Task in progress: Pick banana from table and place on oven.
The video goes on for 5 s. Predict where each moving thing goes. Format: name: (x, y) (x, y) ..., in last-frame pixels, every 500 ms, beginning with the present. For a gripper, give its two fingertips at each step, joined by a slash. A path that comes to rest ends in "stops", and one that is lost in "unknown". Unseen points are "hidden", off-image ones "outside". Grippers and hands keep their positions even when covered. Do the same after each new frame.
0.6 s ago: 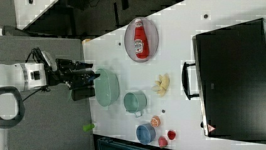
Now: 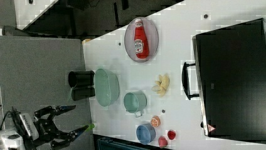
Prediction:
peeled plush banana: (161, 85) (161, 85) (161, 85) (161, 84) (161, 83) (160, 82) (152, 78) (122, 79) (129, 73) (147, 66) (192, 80)
black robot gripper: (76, 107)/(89, 126) (102, 97)/(114, 114) (128, 87)/(139, 102) (145, 82)/(155, 94) (152, 84)/(160, 92) (158, 85)/(164, 90) (149, 82)/(156, 86) (119, 83)/(127, 89) (126, 78)/(135, 85) (144, 72)/(155, 79) (187, 88)/(199, 95)

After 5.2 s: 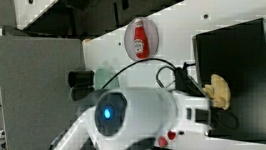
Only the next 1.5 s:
peeled plush banana: (218, 92) (227, 93) (236, 94) (245, 95)
black robot gripper: (212, 101)/(224, 109) (176, 96)/(188, 108) (141, 90)/(153, 107) (105, 85)/(117, 106)

